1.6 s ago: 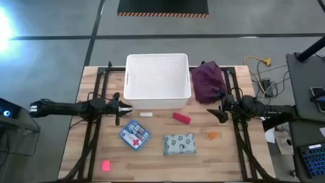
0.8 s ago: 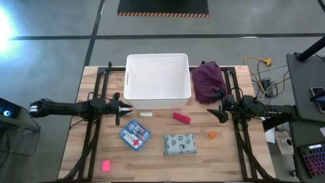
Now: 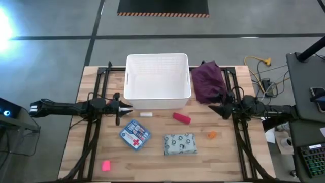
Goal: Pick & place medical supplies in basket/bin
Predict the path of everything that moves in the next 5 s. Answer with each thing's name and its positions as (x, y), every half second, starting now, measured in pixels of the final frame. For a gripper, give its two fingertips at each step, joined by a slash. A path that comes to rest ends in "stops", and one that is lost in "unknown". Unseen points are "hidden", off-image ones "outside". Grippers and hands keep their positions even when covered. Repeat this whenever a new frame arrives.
bright pink tape roll: (106, 165) (106, 165) (106, 165) (106, 165) hidden hidden hidden (105, 164) (122, 100) (141, 81) (153, 79)
robot's left gripper: (132, 108)/(133, 111) (133, 101)/(133, 102) (126, 128)/(127, 128) (107, 143)/(109, 144) (106, 160)/(110, 161) (101, 164)/(112, 166) (100, 165)/(110, 167) (106, 165)/(111, 167) (129, 101)/(132, 102) (138, 68)/(143, 69) (144, 65)/(149, 71)
robot's right gripper: (208, 105)/(206, 99) (209, 98)/(205, 99) (201, 105)/(203, 107) (202, 114)/(208, 115) (202, 122)/(208, 120) (201, 123)/(206, 120) (201, 123)/(206, 120) (201, 122)/(206, 120) (199, 120)/(205, 117) (200, 120)/(204, 117) (211, 120)/(214, 111)

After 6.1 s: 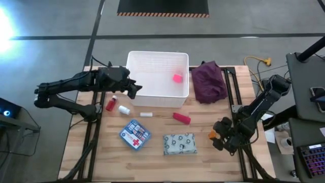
small orange roll: (212, 135) (210, 115) (209, 95) (187, 76) (169, 77) (168, 89) (168, 89) (169, 89) stops
red bottle with white cap: (111, 104) (111, 104) (111, 104) hidden (111, 104) (111, 104) (111, 104) (111, 104) (113, 103) (116, 102) (113, 72)
robot's left gripper: (136, 81)/(142, 86) (133, 84)/(139, 89) (129, 100)/(134, 105) (123, 115)/(129, 120) (113, 110)/(121, 114) (104, 108)/(112, 111) (104, 96)/(112, 100) (108, 102)/(115, 105) (107, 104)/(114, 107) (114, 103)/(117, 104) (111, 81)/(114, 81)
robot's right gripper: (210, 139)/(214, 129) (208, 136)/(210, 133) (203, 95)/(206, 93) (173, 75)/(175, 73) (163, 81)/(168, 75) (171, 70)/(177, 59) (179, 78)/(186, 68) (182, 79)/(189, 70) stops

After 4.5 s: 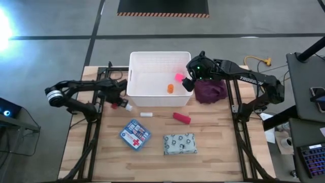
red bottle with white cap: (116, 102) (113, 72) (140, 72) (161, 86) (169, 94) (171, 94) stops
white pill bottle: (127, 106) (125, 108) (126, 108) (126, 107) hidden hidden hidden (132, 108) (133, 108) hidden (134, 109)
robot's left gripper: (114, 103)/(117, 104) (111, 81)/(114, 81) (148, 71)/(151, 74) (137, 67)/(144, 76) (119, 100)/(120, 111) (123, 104)/(123, 114) (124, 107)/(123, 115) (124, 109)/(126, 112) (128, 111)/(134, 111) (133, 109)/(142, 109) (131, 112)/(135, 112)
robot's right gripper: (183, 80)/(190, 71) (183, 80)/(190, 70) (190, 77)/(197, 68) (195, 82)/(203, 73) (196, 86)/(204, 77) stops

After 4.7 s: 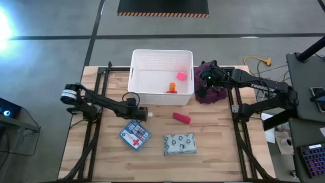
white pill bottle: hidden (134, 109) (141, 92) (141, 86) (142, 80) (142, 76) stops
crimson bandage roll: (181, 118) (181, 118) (181, 118) (181, 118) (181, 118) (181, 118) (181, 115) (179, 98) (170, 71) (172, 75) (173, 77)
robot's left gripper: (132, 110)/(141, 110) (130, 113)/(134, 114) (138, 94)/(143, 98) (141, 68)/(147, 71) (131, 100)/(136, 107) (130, 108)/(135, 114) (128, 108)/(133, 114) (127, 108)/(132, 114) (124, 111)/(130, 117) (129, 113)/(135, 118) (139, 112)/(144, 118)
robot's right gripper: (196, 87)/(204, 78) (196, 87)/(203, 78) (196, 87)/(203, 78) (196, 88)/(203, 79) (199, 118)/(202, 108) (185, 126)/(186, 115) (182, 125)/(184, 120) (185, 94)/(186, 92) (172, 78)/(176, 75) (187, 71)/(194, 60) (202, 80)/(211, 69)

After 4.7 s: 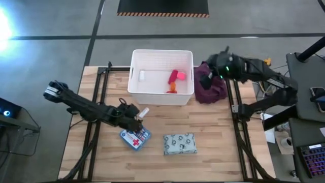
white gauze roll: (144, 112) (145, 113) (147, 114) (149, 91) (151, 69) hidden (169, 72) stops
robot's left gripper: (137, 113)/(143, 120) (139, 109)/(145, 115) (142, 112)/(146, 117) (149, 127)/(150, 128) (150, 70)/(152, 71) (148, 68)/(155, 75) (139, 122)/(142, 128) (151, 135)/(151, 135) (160, 130)/(160, 130) (177, 131)/(177, 131) (171, 137)/(171, 137)
robot's right gripper: (196, 75)/(204, 64) (202, 82)/(211, 72) (202, 85)/(210, 75) (202, 81)/(211, 72) (200, 87)/(207, 77) (205, 113)/(208, 101) (192, 139)/(195, 128) (193, 154)/(196, 151) (189, 159)/(190, 158) (191, 153)/(191, 153) (187, 147)/(187, 146)

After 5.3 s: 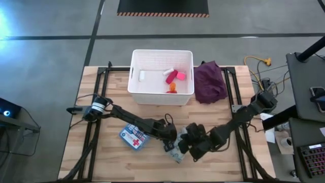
small orange roll: (172, 87) (172, 87) (172, 87) (172, 87) (172, 87) (172, 87) (172, 87) (172, 87) (172, 87) (176, 85) (180, 83)
red bottle with white cap: (172, 93) (172, 93) (172, 93) (172, 93) (172, 93) (172, 93) (172, 93) (172, 93) (172, 93) (175, 93) (179, 93)
patterned pale green packet: (182, 145) (183, 146) (183, 146) (177, 142) (172, 139) (170, 138) (172, 138) (175, 140) (173, 141) (168, 119) (163, 93)
blue first aid kit: (135, 135) (135, 135) (135, 135) (135, 135) (135, 135) (135, 135) (135, 135) (135, 135) (130, 137) stops
robot's left gripper: (171, 137)/(171, 137) (175, 137)/(175, 137) (176, 142)/(176, 142) (170, 141)/(170, 141) (169, 138)/(169, 138) (166, 134)/(166, 134) (165, 132)/(165, 132) (169, 135)/(169, 135) (161, 139)/(161, 139) (152, 124)/(152, 124) (140, 127)/(141, 128)
robot's right gripper: (181, 137)/(182, 136) (195, 149)/(199, 146) (195, 153)/(199, 152) (185, 145)/(188, 143) (175, 136)/(179, 134) (174, 138)/(181, 136) (168, 135)/(176, 134) (173, 134)/(182, 134) (168, 137)/(172, 136) (186, 78)/(189, 78) (167, 66)/(174, 65)

